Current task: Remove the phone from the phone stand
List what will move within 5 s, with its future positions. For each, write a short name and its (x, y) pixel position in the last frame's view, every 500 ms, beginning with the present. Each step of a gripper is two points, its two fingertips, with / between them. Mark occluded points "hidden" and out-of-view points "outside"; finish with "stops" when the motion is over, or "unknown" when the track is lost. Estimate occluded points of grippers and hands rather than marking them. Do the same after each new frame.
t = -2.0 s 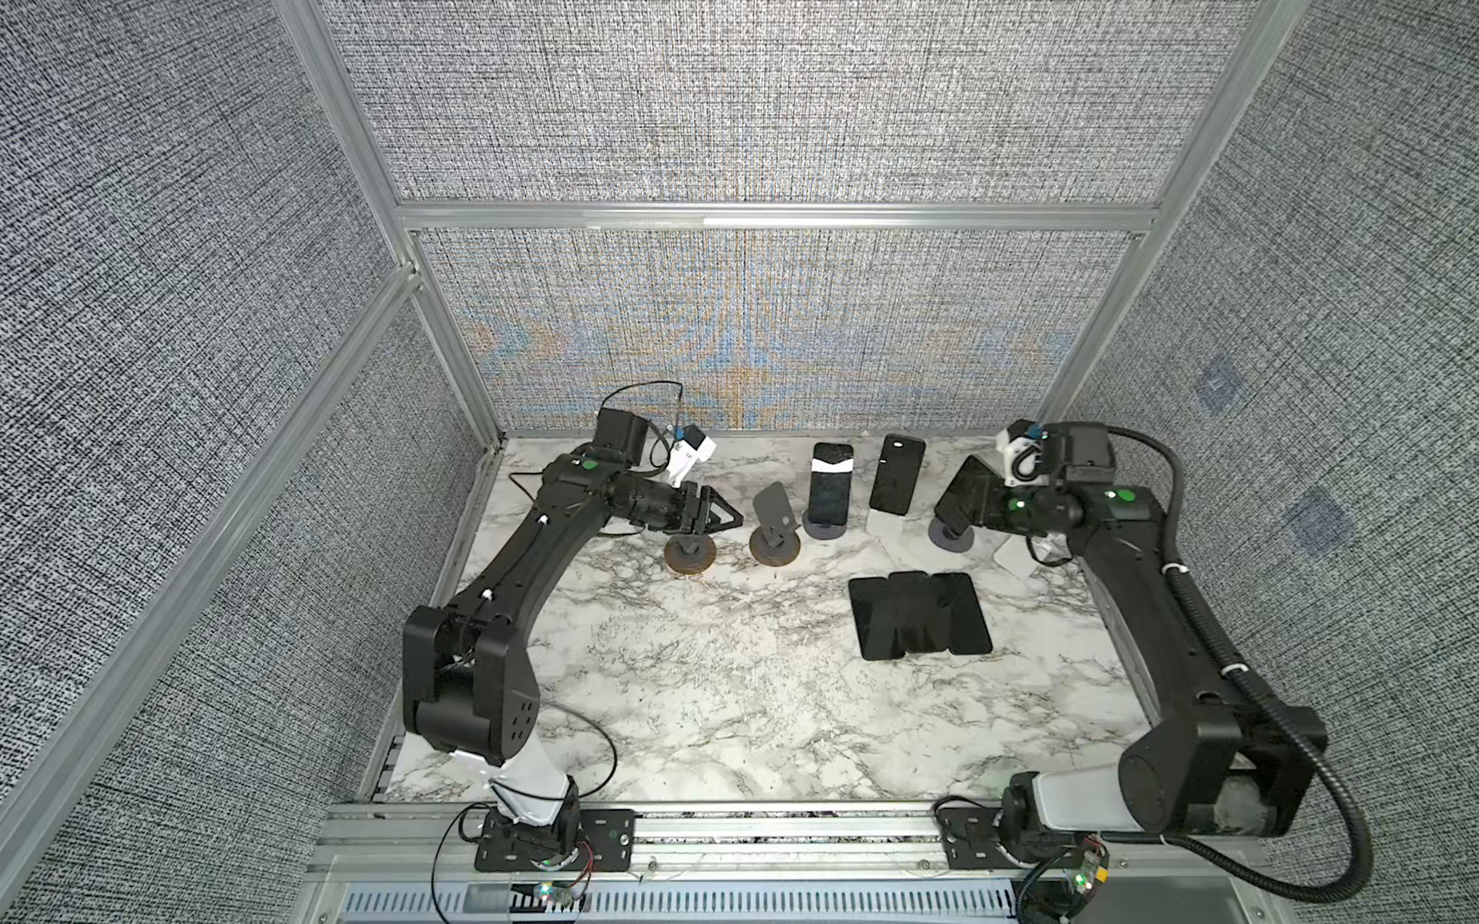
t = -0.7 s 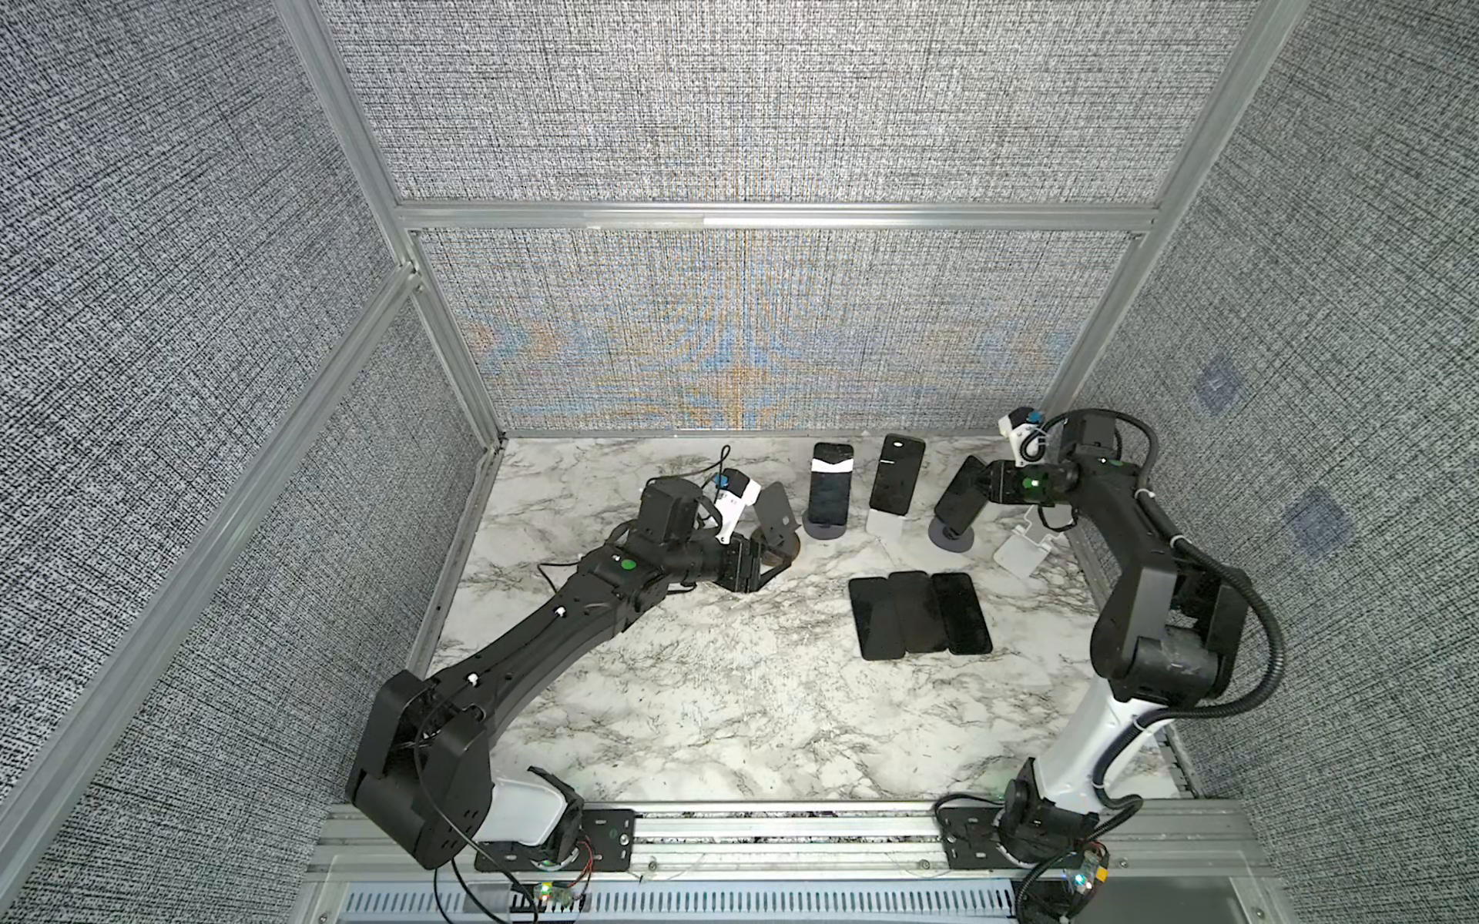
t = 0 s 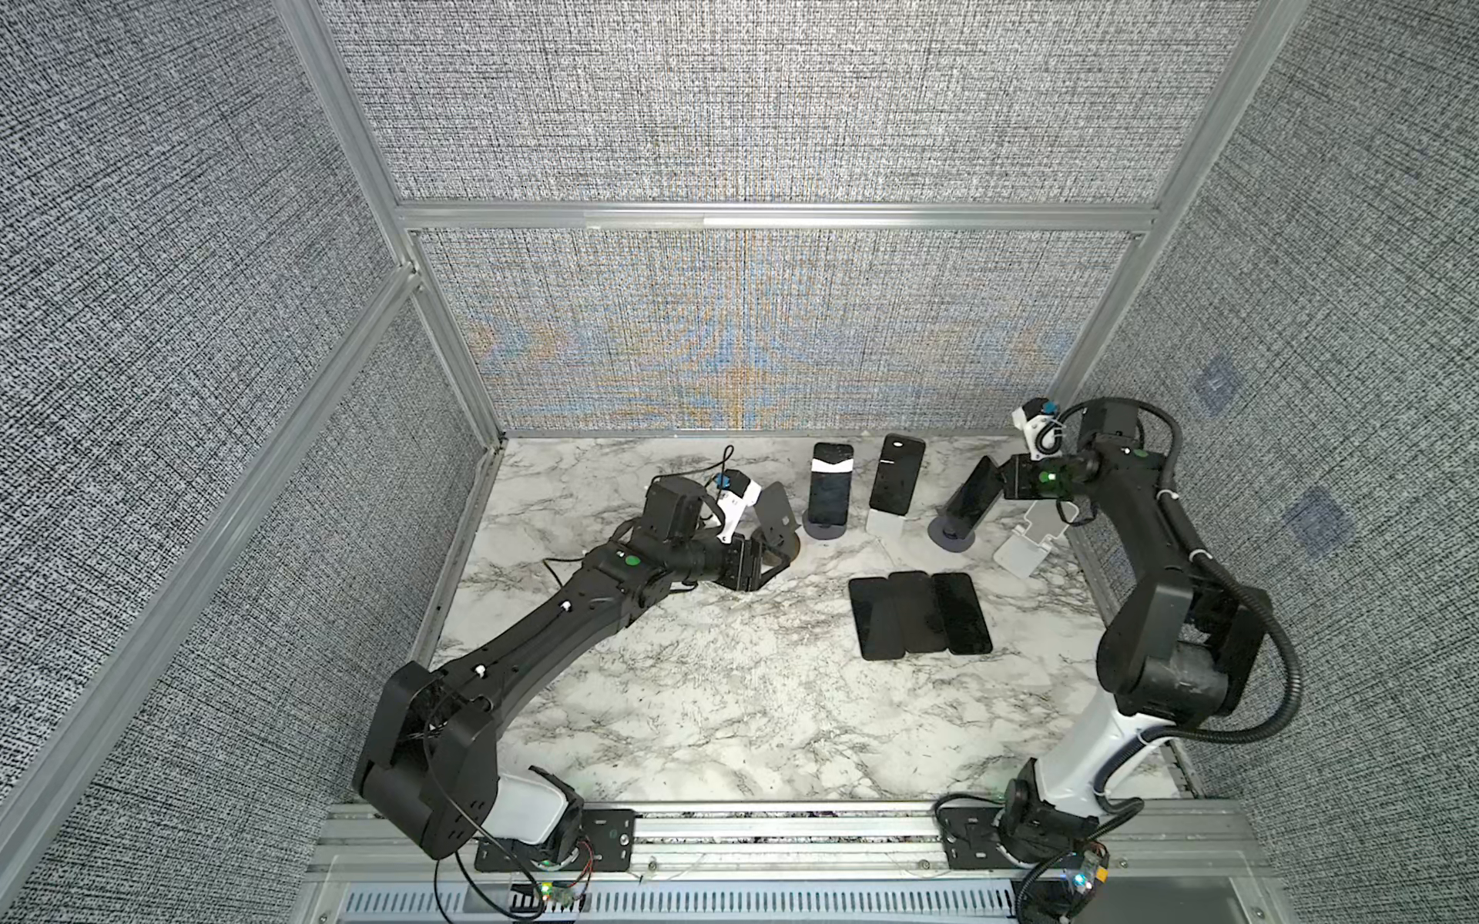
black phone: (973, 492) (943, 522) (855, 587) (842, 573) (835, 552) (816, 577) (816, 599) (829, 611) stops
robot's left gripper: (764, 553)/(788, 561) (789, 542)/(816, 554) (827, 553)/(834, 562) (833, 564)/(834, 566) (831, 549)/(832, 550) (808, 570)/(810, 570) (809, 595)/(812, 595) (820, 608)/(823, 606) (832, 608)/(836, 606) (819, 621)/(843, 610) (805, 618)/(847, 600)
robot's right gripper: (992, 476)/(993, 476) (966, 499)/(967, 499) (879, 554)/(879, 553) (863, 537)/(863, 536) (887, 532)/(894, 525) (975, 578)/(994, 582) (996, 604)/(998, 604) stops

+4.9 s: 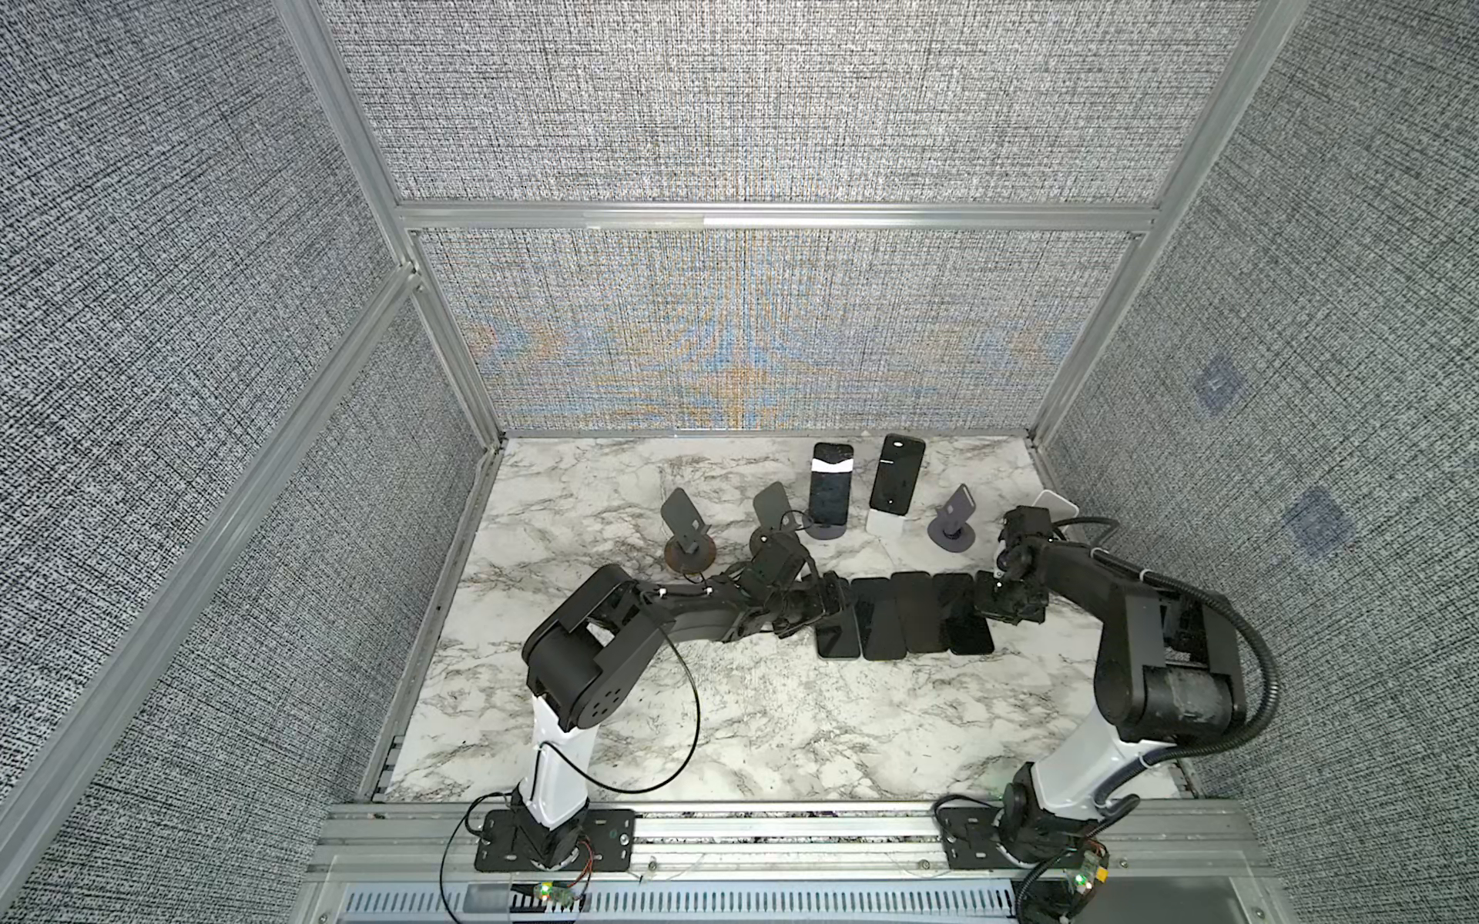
black phone: (897, 474) (897, 474) (897, 474) (897, 474) (897, 474) (897, 474) (897, 474) (895, 472) (904, 467) (916, 475) (918, 508)
robot's left gripper: (811, 618)/(852, 600) (809, 617)/(852, 600) (798, 613)/(844, 599) (788, 566)/(839, 567) (752, 594)/(802, 600) (746, 597)/(796, 603) (756, 597)/(805, 602) (757, 598)/(807, 603) (757, 599)/(807, 603) (755, 599)/(805, 604) (736, 563)/(788, 573)
robot's right gripper: (990, 613)/(991, 613) (993, 605)/(995, 605) (1002, 555)/(1010, 557) (971, 500)/(988, 500) (938, 451)/(960, 452) (910, 446)/(928, 446) (900, 455)/(912, 455) (908, 453)/(912, 453) (920, 449)/(921, 449) (929, 456)/(930, 456) (938, 484)/(939, 484)

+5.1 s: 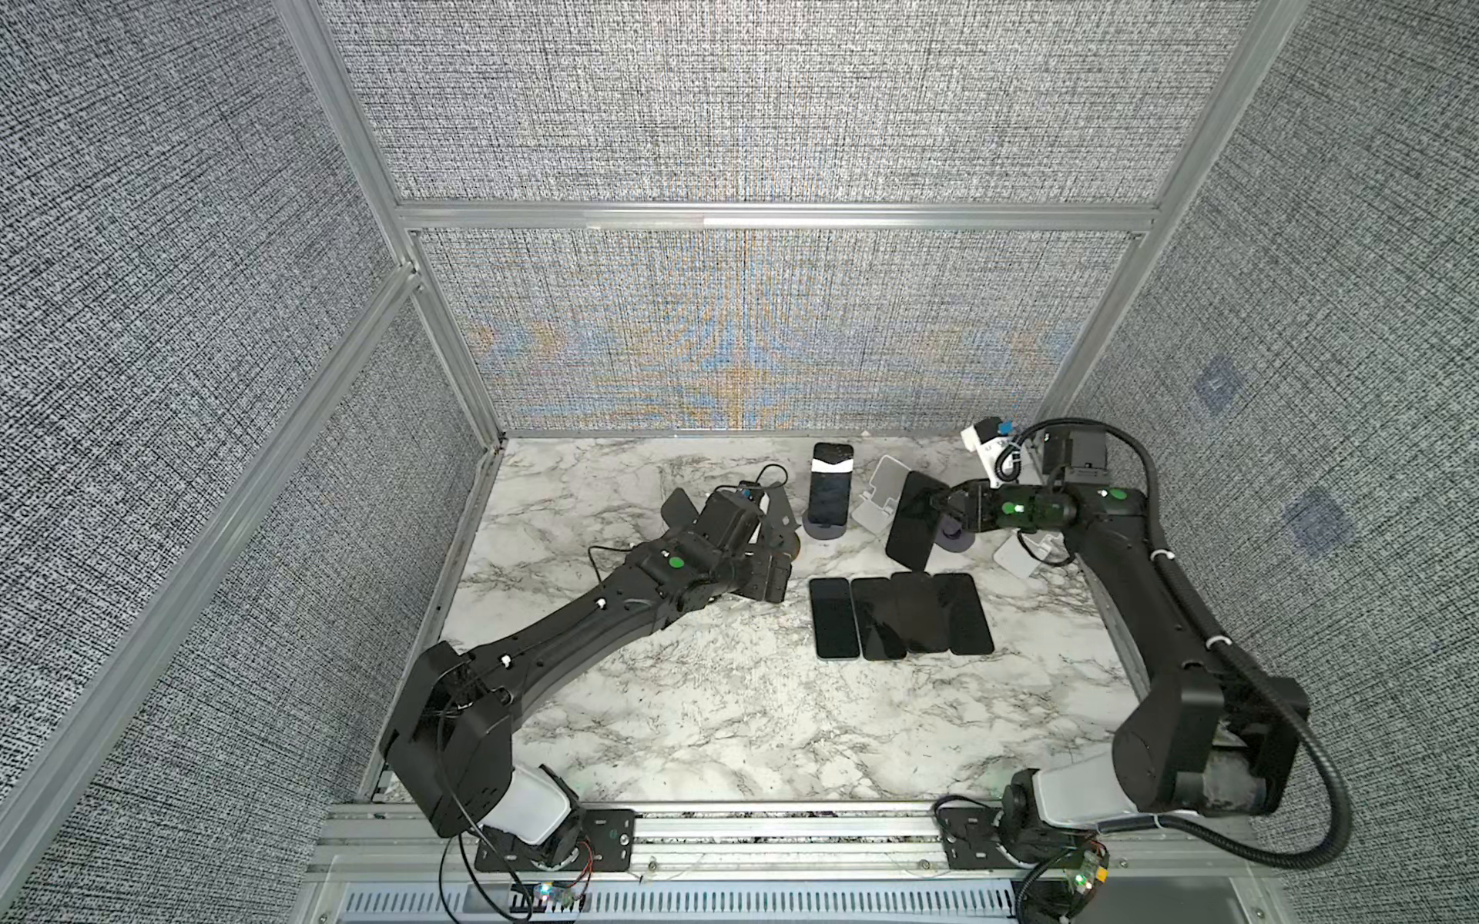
black phone: (915, 520) (864, 594) (841, 594) (834, 591) (828, 588) (805, 588) (790, 602) (786, 617) stops
robot's left gripper: (735, 556)/(788, 569) (772, 556)/(808, 573) (813, 584)/(826, 593) (822, 590)/(824, 591) (818, 585)/(819, 586) (796, 587)/(799, 587) (776, 601)/(780, 601) stops
robot's right gripper: (932, 499)/(933, 499) (883, 568)/(883, 568) (861, 566)/(861, 565) (849, 560)/(849, 560) (849, 556)/(852, 552) (946, 572)/(959, 575) (993, 618)/(995, 619) (989, 608)/(991, 609) (981, 608)/(1002, 614) stops

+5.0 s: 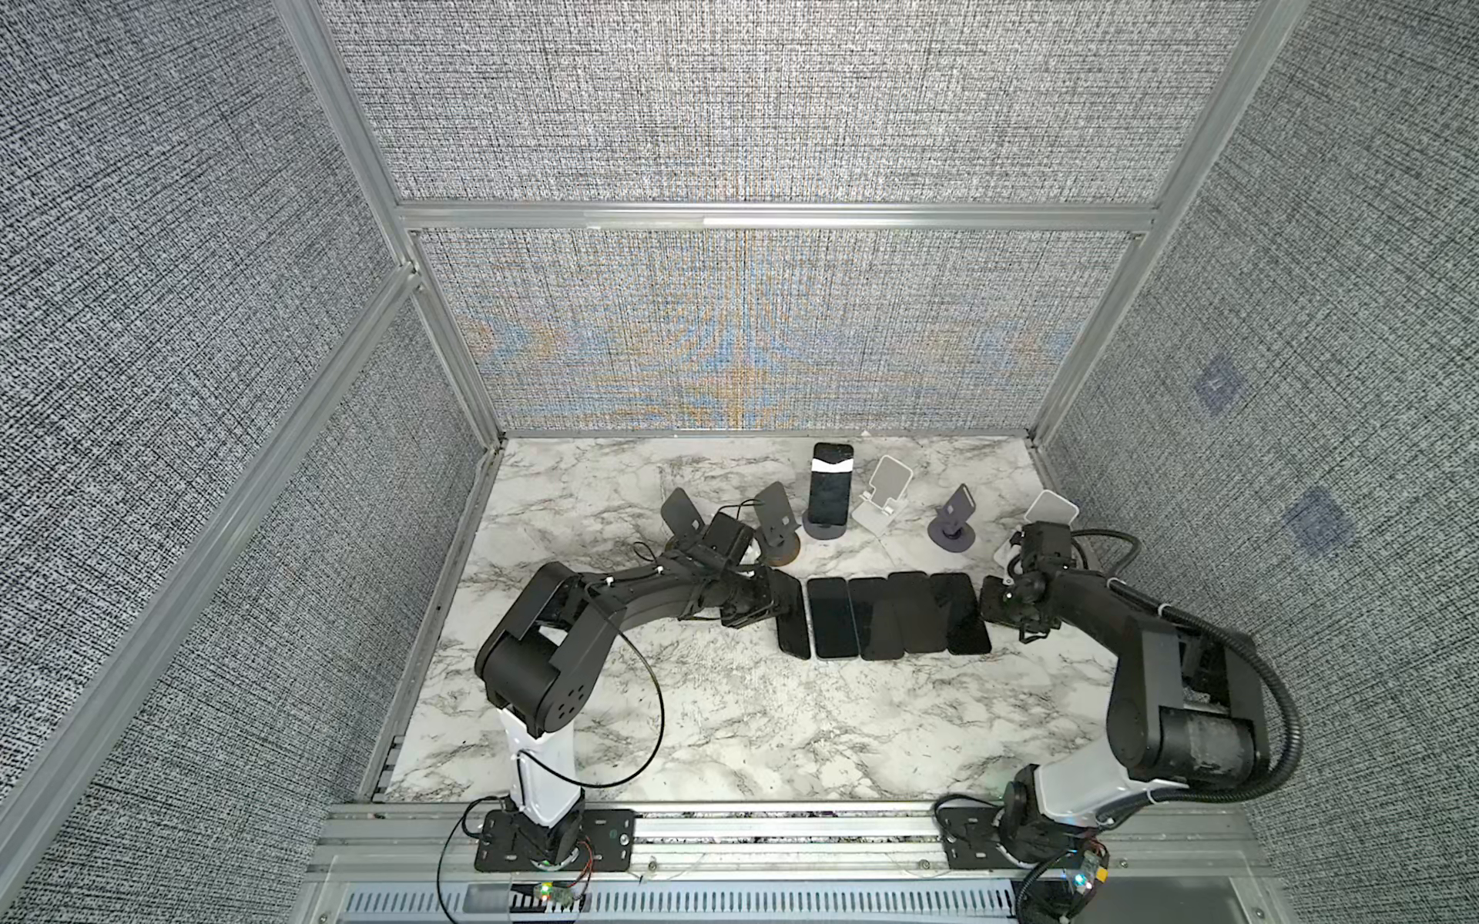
robot's left gripper: (780, 611)/(784, 609) (785, 608)/(788, 607) (773, 625)/(786, 620) (766, 624)/(792, 615) (756, 621)/(787, 613) (746, 591)/(778, 587) (739, 588)/(770, 586) (733, 599)/(762, 595) (747, 601)/(774, 596) (755, 592)/(780, 588) (750, 584)/(776, 582)
robot's right gripper: (979, 607)/(1004, 614) (978, 608)/(1003, 614) (978, 606)/(1002, 613) (979, 600)/(1003, 607) (969, 579)/(992, 583) (940, 536)/(963, 535) (887, 497)/(906, 494) (853, 480)/(869, 479) (842, 474)/(855, 476) (835, 473)/(843, 475) (840, 470)/(840, 470)

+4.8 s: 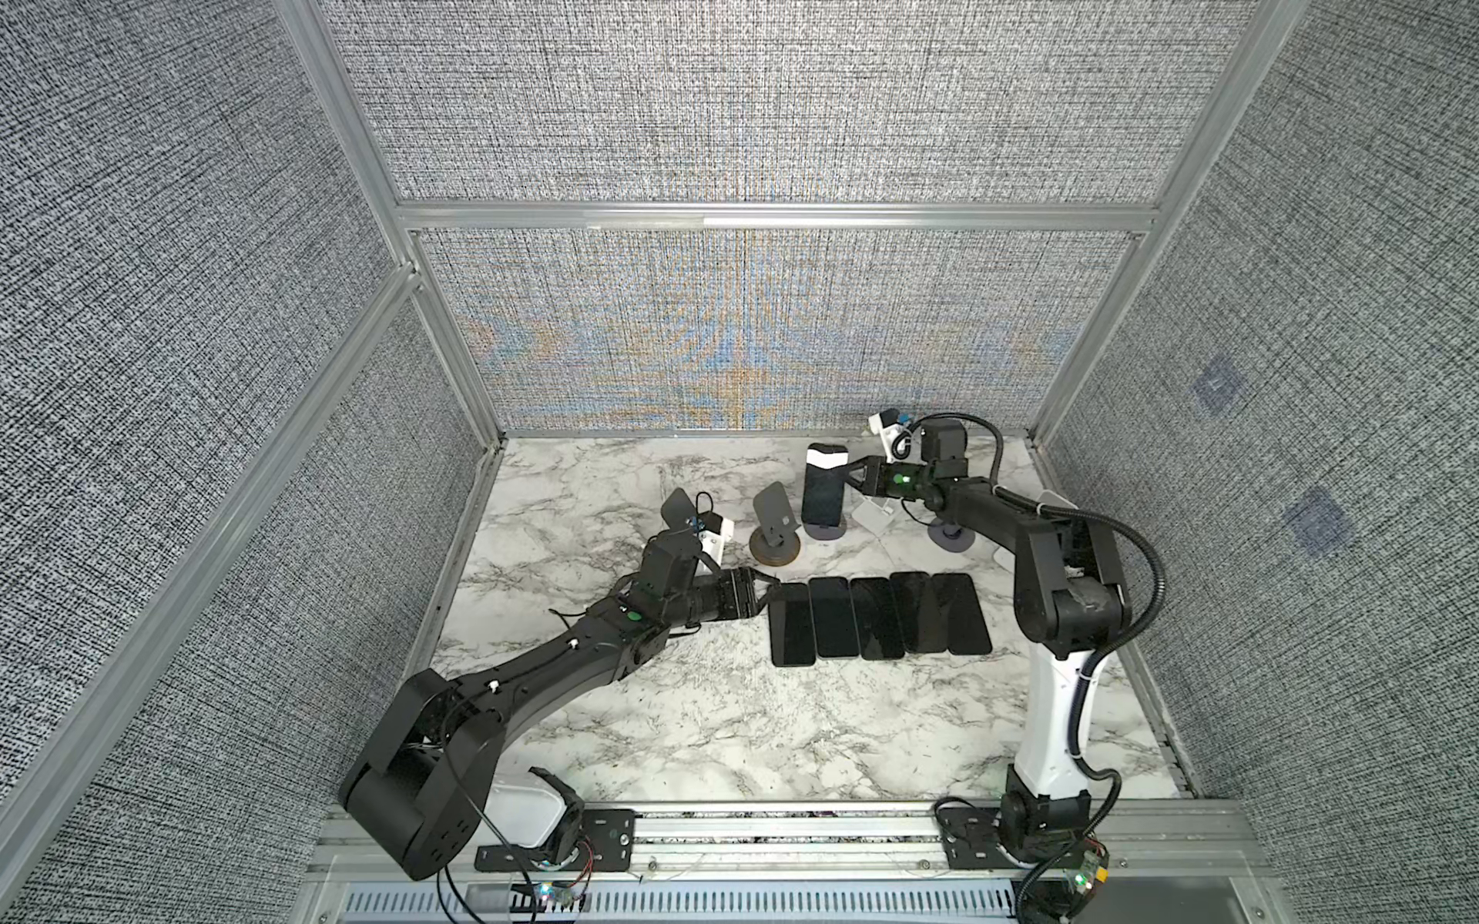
grey phone stand with wooden base: (774, 527) (774, 527) (774, 527) (774, 527) (774, 527) (774, 529) (723, 478) (706, 466) stops
robot's left gripper: (754, 588)/(779, 585) (747, 586)/(773, 584) (745, 588)/(772, 586) (729, 519)/(775, 527) (752, 495)/(779, 501) (769, 506)/(771, 506) (709, 460)/(710, 460) (683, 457)/(698, 453) (662, 428)/(696, 424) (648, 472)/(683, 468) (641, 480)/(678, 476)
robot's right gripper: (837, 471)/(840, 472) (843, 471)/(844, 471) (852, 485)/(853, 485) (845, 482)/(863, 482) (854, 508)/(874, 507) (860, 520)/(879, 519) (873, 529)/(894, 529) (847, 516)/(869, 516) (834, 498)/(848, 497) (833, 494)/(834, 493) (830, 485)/(837, 485)

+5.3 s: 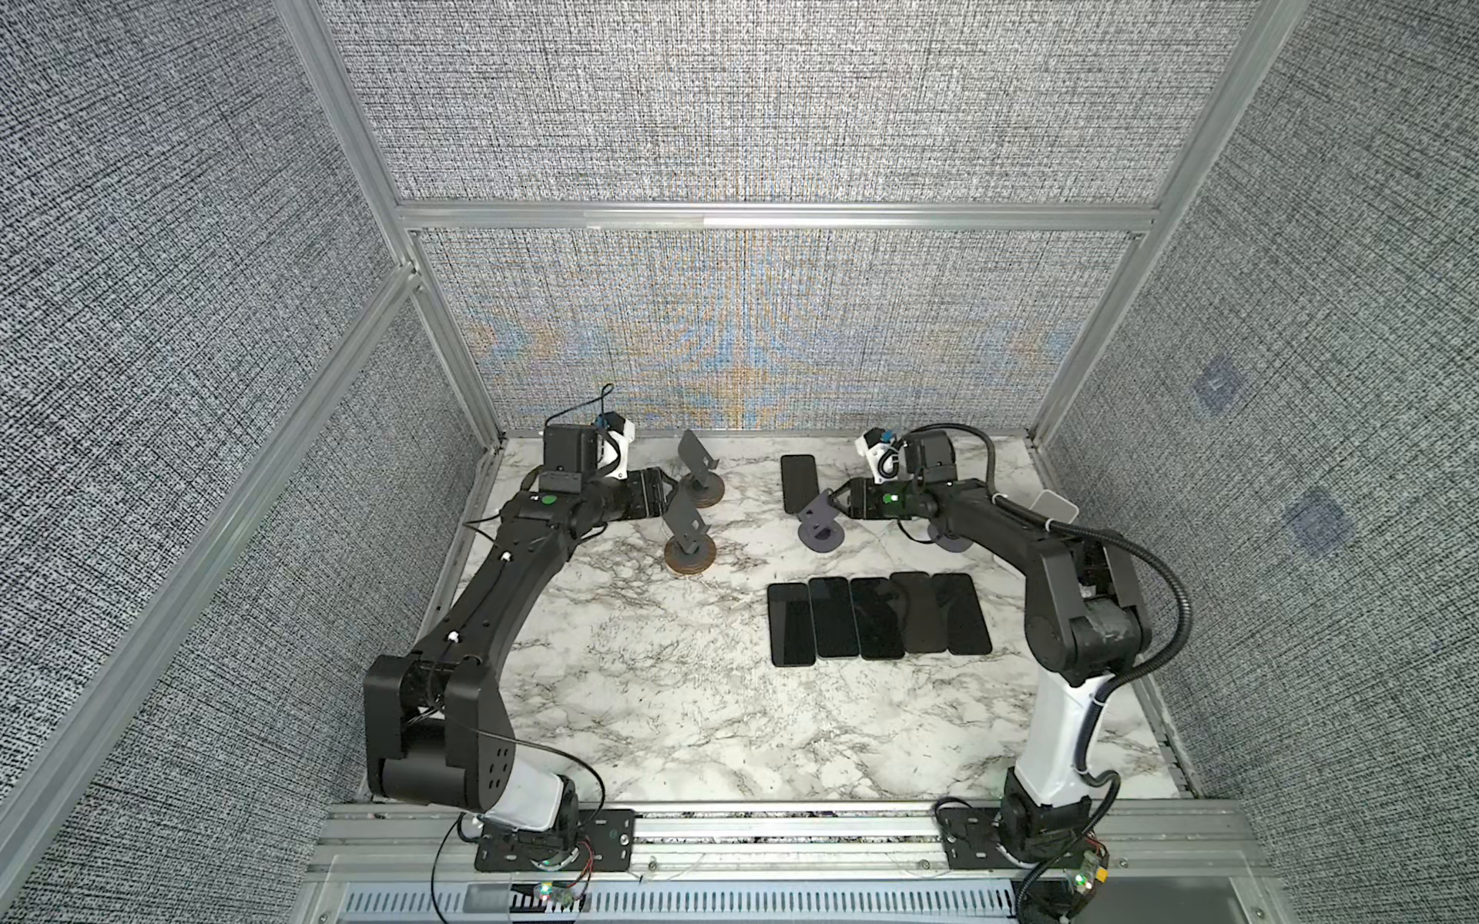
purple-grey phone stand: (820, 522) (812, 527) (803, 532) (798, 533) (795, 532) (793, 531) (763, 521) (749, 515) stops
robot's left gripper: (639, 490)/(676, 487) (623, 534)/(662, 530) (607, 516)/(650, 515) (623, 528)/(665, 531) (619, 530)/(661, 535) (618, 536)/(661, 541) (612, 535)/(656, 540) (608, 535)/(652, 539) stops
robot's right gripper: (827, 499)/(844, 500) (825, 504)/(827, 504) (789, 497)/(790, 497) (812, 498)/(832, 501) (786, 509)/(801, 513) (778, 515)/(780, 515) (736, 496)/(737, 496) (738, 474)/(761, 479) (778, 468)/(816, 471) (782, 489)/(826, 489) (783, 496)/(826, 496)

